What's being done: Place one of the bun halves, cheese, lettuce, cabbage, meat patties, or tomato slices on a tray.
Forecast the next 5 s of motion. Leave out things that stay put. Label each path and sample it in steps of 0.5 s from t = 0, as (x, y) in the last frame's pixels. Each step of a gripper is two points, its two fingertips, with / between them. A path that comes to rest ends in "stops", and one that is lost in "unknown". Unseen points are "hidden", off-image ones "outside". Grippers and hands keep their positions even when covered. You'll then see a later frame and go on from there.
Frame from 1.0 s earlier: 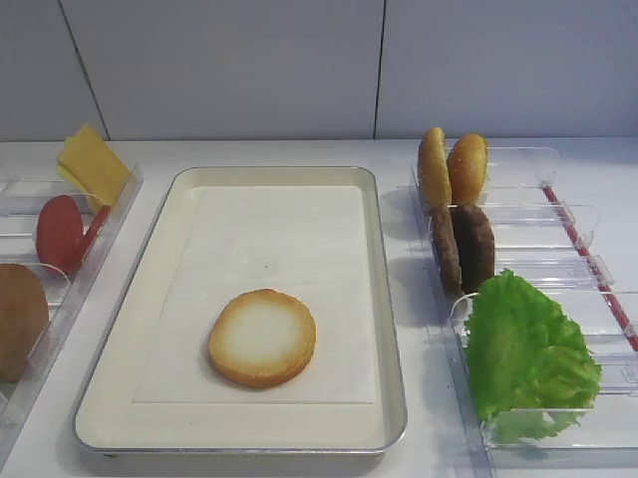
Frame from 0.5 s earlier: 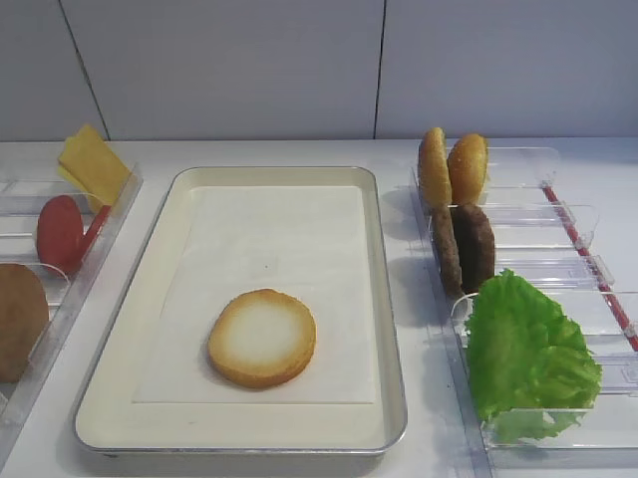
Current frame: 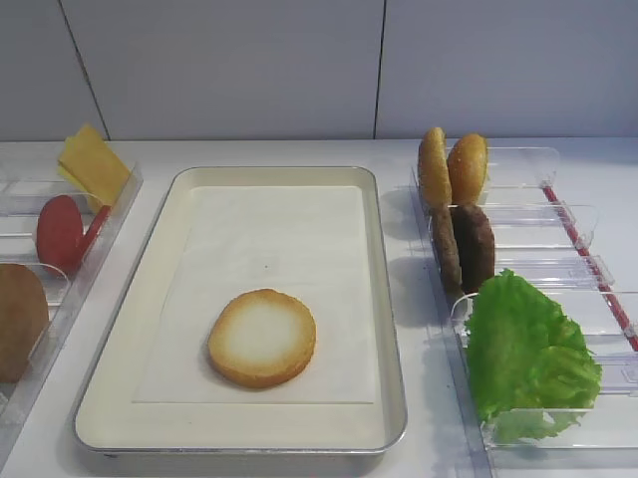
green lettuce leaf: (512, 347) (512, 347) (512, 347) (512, 347) (512, 347) (512, 347) (473, 313) (412, 260) (337, 230) (228, 288) (210, 333)
robot's right gripper: outside (628, 360)/outside (548, 315)/(589, 322) (527, 310)/(564, 317) (512, 310)/(544, 317) (510, 301)/(529, 306) (513, 285)/(518, 287) (484, 158)/(489, 160) (335, 179)/(341, 180) (206, 233)/(213, 233) (188, 275)/(195, 274)

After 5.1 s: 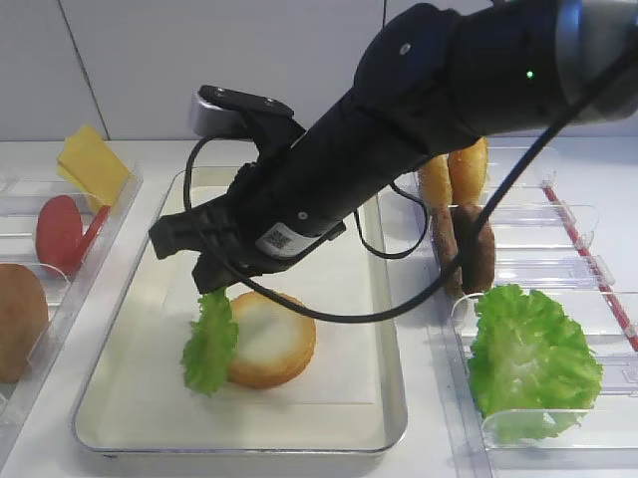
green lettuce leaf: (210, 340) (224, 340) (239, 340) (253, 341) stops
robot's right gripper: (196, 279)/(203, 278) (243, 289)/(249, 287) (270, 293)/(275, 291) (253, 297)/(290, 281) (252, 289)/(299, 265) (308, 259)/(347, 223) (383, 186)/(429, 155) (558, 151)/(617, 122) outside outside outside

